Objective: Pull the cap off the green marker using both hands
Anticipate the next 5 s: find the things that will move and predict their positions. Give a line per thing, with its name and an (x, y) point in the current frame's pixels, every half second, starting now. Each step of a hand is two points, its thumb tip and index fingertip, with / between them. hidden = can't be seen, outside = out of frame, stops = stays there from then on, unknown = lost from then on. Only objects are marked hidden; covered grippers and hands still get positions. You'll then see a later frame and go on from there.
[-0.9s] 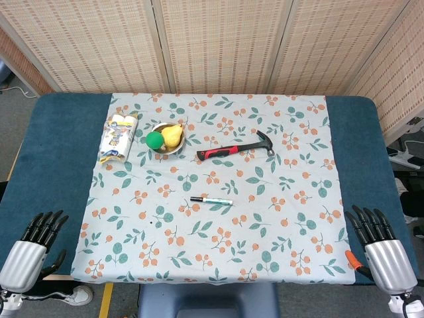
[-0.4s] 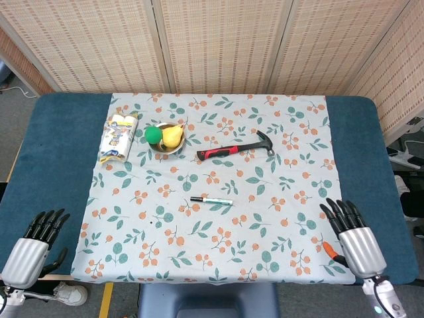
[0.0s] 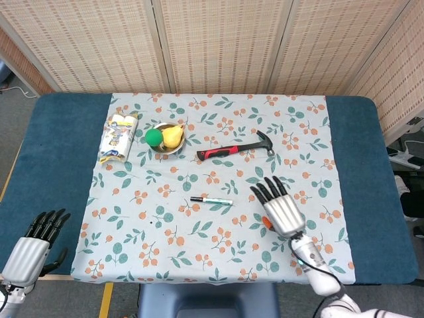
green and white marker: (215, 201) (215, 201) (215, 201) (216, 203) (213, 203) (208, 206) (208, 207) (208, 209) (207, 208) (204, 208) (203, 211)
black marker cap: (196, 199) (196, 199) (196, 199) (197, 204) (195, 202) (188, 206) (189, 207) (188, 209) (187, 208) (184, 209) (183, 212)
left hand: (66, 248)/(70, 214) (63, 247)/(66, 213) (61, 246)/(65, 212) (61, 246)/(65, 212) (73, 245)/(78, 213) (112, 237)/(124, 214) (143, 226)/(151, 207) (163, 215)/(168, 199) (166, 213)/(171, 197) (176, 217)/(180, 203) (181, 217)/(184, 203)
right hand: (263, 218)/(251, 187) (231, 212)/(219, 189) (220, 207)/(212, 189) (219, 207)/(211, 191) (217, 207)/(209, 193) (212, 210)/(205, 196) (213, 211)/(207, 198) (213, 212)/(207, 199) (212, 211)/(207, 198) (209, 211)/(203, 198) (207, 213)/(201, 201)

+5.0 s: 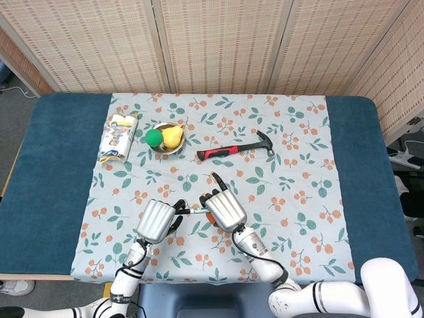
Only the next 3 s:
green and white marker: (203, 211) (201, 212) (201, 211) (213, 207) (223, 210) (221, 213) (221, 213)
black marker cap: (183, 212) (181, 214) (181, 213) (173, 207) (171, 208) (176, 207) (180, 209)
left hand: (181, 217)/(184, 203) (182, 217)/(184, 205) (182, 216)/(184, 204) (174, 209)/(174, 200) (169, 211)/(171, 201) (159, 214)/(165, 195) (130, 223)/(136, 194)
right hand: (207, 213)/(201, 201) (206, 215)/(200, 202) (206, 215)/(200, 202) (218, 210)/(212, 198) (227, 214)/(220, 198) (235, 221)/(221, 194) (275, 226)/(258, 194)

